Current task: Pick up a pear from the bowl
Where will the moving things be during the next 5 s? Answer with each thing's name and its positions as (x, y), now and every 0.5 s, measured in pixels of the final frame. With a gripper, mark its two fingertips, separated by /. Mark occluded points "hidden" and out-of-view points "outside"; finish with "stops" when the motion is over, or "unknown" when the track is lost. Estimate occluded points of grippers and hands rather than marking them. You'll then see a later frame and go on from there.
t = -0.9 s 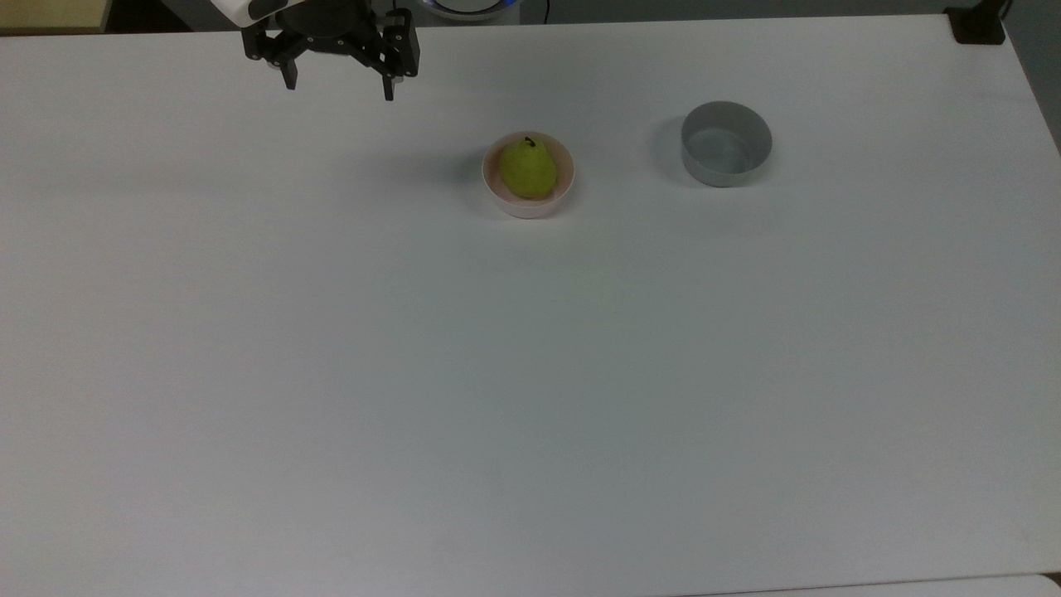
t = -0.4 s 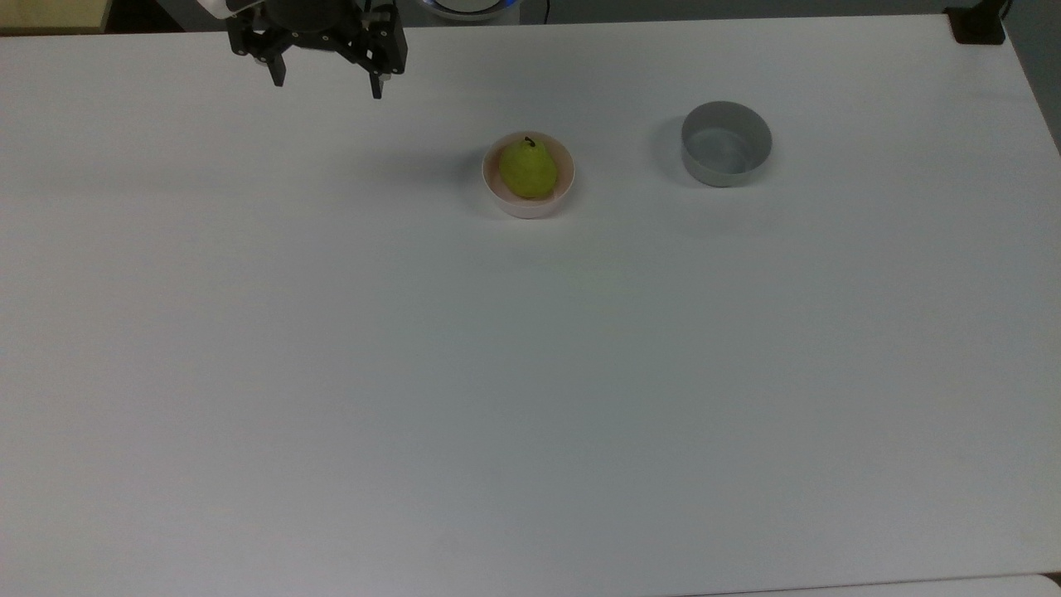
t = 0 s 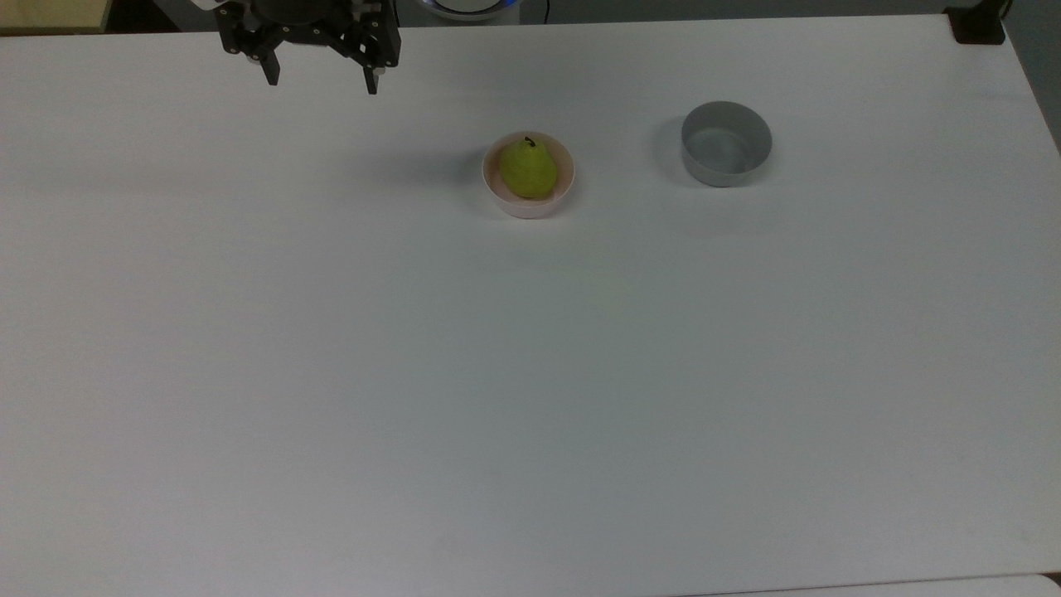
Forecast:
green pear: (527, 168) (527, 168) (527, 168) (527, 168) (527, 168) (527, 168) (527, 168) (527, 167) (529, 164) (520, 120) (420, 112)
gripper: (280, 77)/(368, 86) (314, 97)/(402, 97) (451, 90)/(536, 74) (507, 93)/(580, 70) (498, 144)/(561, 121) (495, 166)/(551, 144) (497, 176)/(547, 154) (502, 185)/(545, 165) (503, 181)/(547, 162) (502, 126)/(551, 106) (383, 116)/(440, 106)

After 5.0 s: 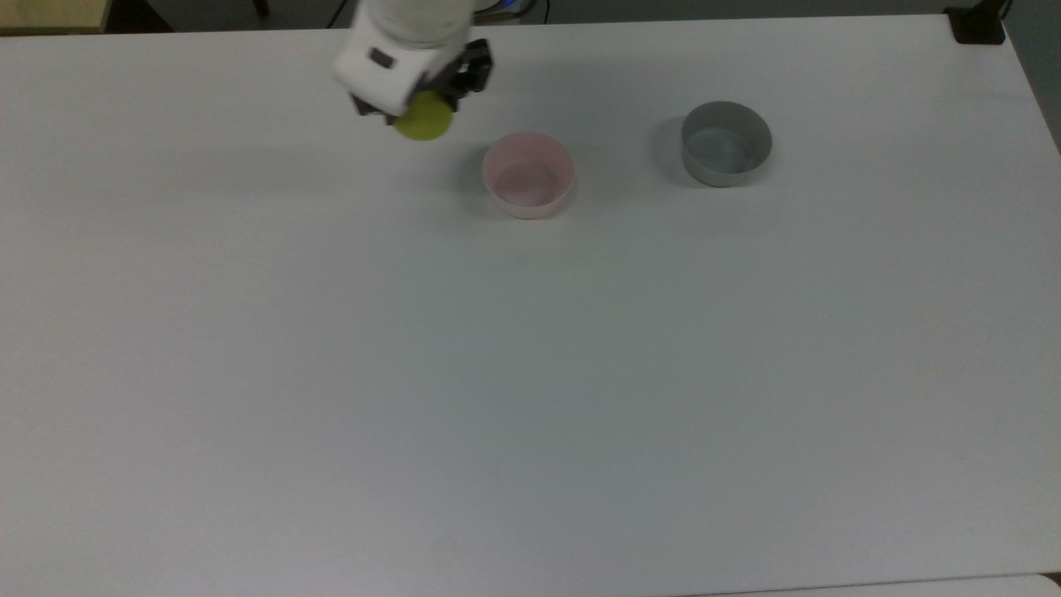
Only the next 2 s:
green pear: (423, 109) (377, 153) (359, 197) (367, 224) (366, 227)
gripper: (393, 117)/(450, 106) (303, 121)/(362, 115) (328, 211)/(382, 204) (335, 229)/(396, 221) (302, 210)/(380, 204)

